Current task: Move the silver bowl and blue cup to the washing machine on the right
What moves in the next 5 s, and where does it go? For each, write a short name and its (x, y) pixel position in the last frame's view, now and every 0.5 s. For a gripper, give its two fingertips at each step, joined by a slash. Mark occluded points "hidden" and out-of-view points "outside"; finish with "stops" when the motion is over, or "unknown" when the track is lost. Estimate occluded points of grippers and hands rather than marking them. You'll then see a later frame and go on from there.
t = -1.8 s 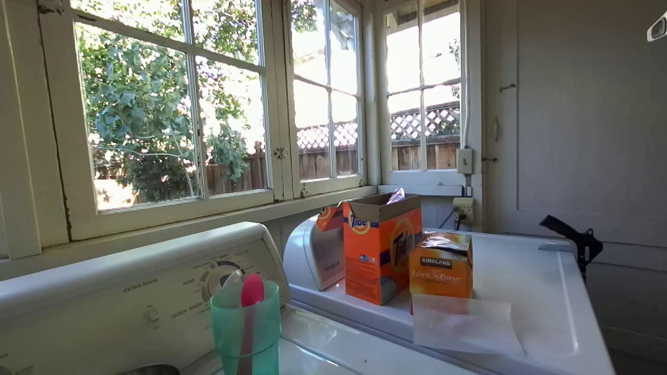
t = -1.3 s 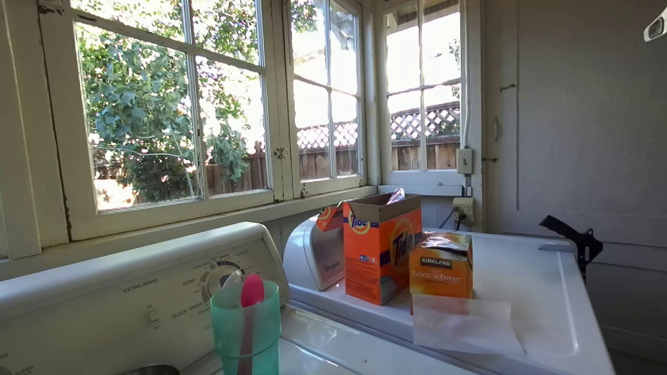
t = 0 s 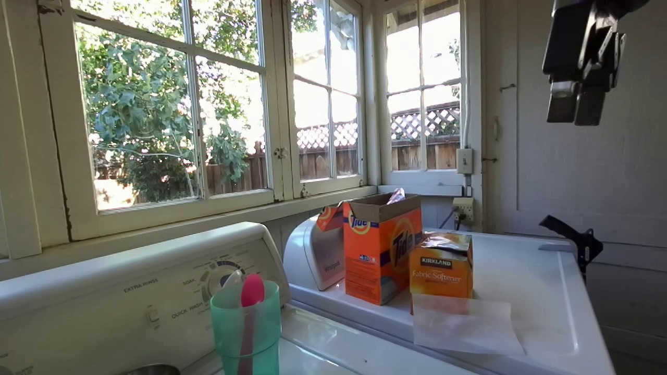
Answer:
gripper: (586, 127)/(561, 124) (496, 203)/(439, 192) (371, 258)/(314, 258) (344, 260)/(294, 263) (284, 295)/(230, 316) (216, 355)/outside (175, 373)/outside outside outside outside outside

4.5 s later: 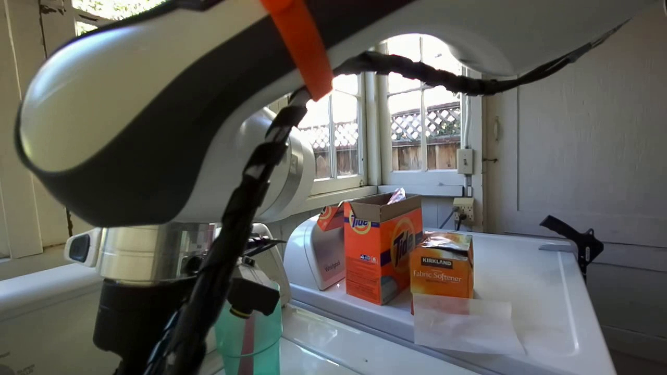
silver bowl: hidden hidden hidden (142, 367) (113, 301) (183, 196) (276, 191) (342, 220) (431, 226) (460, 244) (489, 262)
gripper: outside outside outside outside (93, 311)/(91, 312) (165, 188)/(163, 188) (253, 189)/(251, 189) (310, 226)/(308, 227) (412, 237)/(411, 238) (463, 279)/(462, 280) (472, 284)/(470, 286)

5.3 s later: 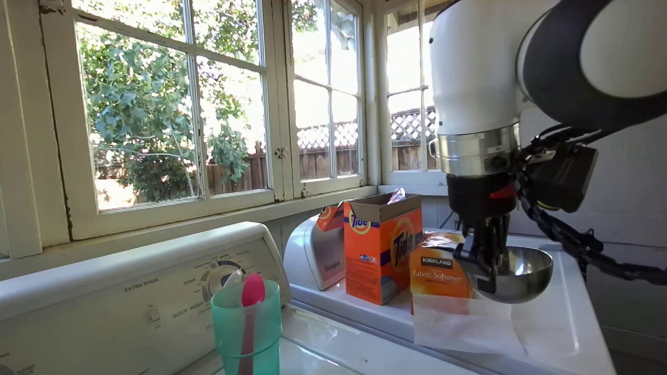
silver bowl: (509, 274) (519, 275) (531, 275) (551, 270) (564, 273) (557, 274) (531, 258) (514, 250) (510, 252) (500, 251) (486, 248)
gripper: (489, 288)/(488, 290) (524, 287)/(523, 288) (514, 289)/(513, 290) (541, 276)/(541, 277) (549, 284)/(549, 285) (543, 287)/(542, 287) (507, 258)/(507, 259) (492, 256)/(492, 257) (492, 255)/(491, 256) (481, 246)/(480, 246) (463, 244)/(463, 245)

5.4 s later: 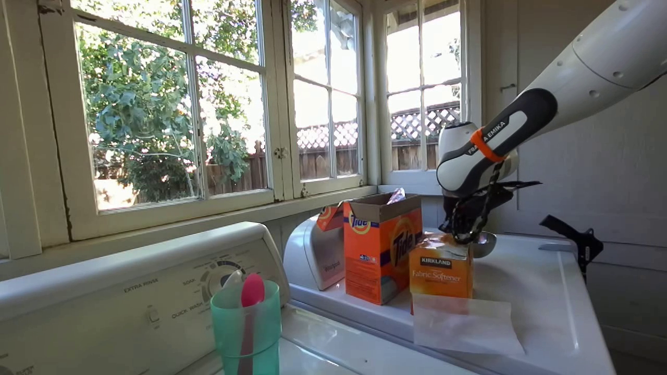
gripper: (460, 248)/(459, 248) (467, 251)/(466, 251) (477, 244)/(465, 251) (484, 202)/(463, 214) (480, 182)/(455, 191) (476, 181)/(453, 193) (414, 176)/(391, 185) (333, 186)/(308, 194) (287, 217)/(273, 233) (280, 225)/(271, 243) (248, 269)/(241, 297)

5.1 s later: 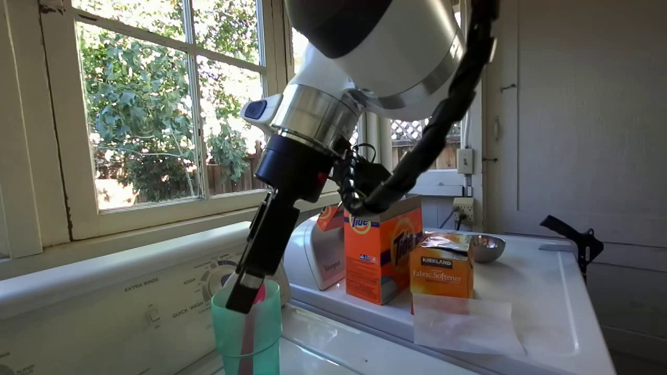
translucent blue-green cup: (247, 333) (246, 334) (246, 334) (245, 328) (246, 296) (326, 194) (406, 92) (442, 74) (501, 132) (501, 161) (492, 185)
pink spoon: (249, 324) (249, 325) (249, 326) (249, 321) (248, 293) (329, 189) (410, 86) (446, 69) (506, 128) (506, 157) (496, 181)
gripper: (244, 277)/(238, 309) (246, 290)/(247, 331) (241, 318)/(242, 351) (237, 337)/(237, 343) (240, 294)/(240, 297) (297, 141)/(296, 143) (394, 75)/(393, 76) (433, 70)/(432, 72) (493, 130)/(492, 131) (493, 177)/(492, 177) (477, 185)/(475, 186)

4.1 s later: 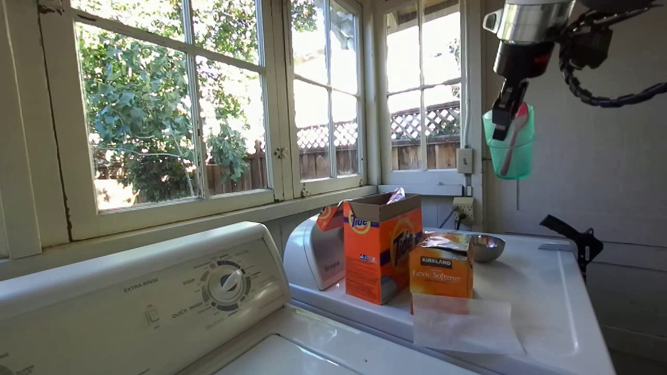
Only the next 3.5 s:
translucent blue-green cup: (510, 141) (500, 165) (491, 188) (493, 219) (496, 241) (488, 242) (480, 243) (476, 244)
pink spoon: (514, 136) (504, 160) (495, 184) (497, 216) (499, 238) (491, 239) (483, 240) (478, 241)
gripper: (500, 138)/(499, 139) (489, 179)/(487, 180) (476, 187)/(475, 188) (479, 207)/(477, 207) (485, 229)/(483, 230) (470, 226)/(468, 227) (465, 233)/(463, 233) (465, 236)/(461, 237)

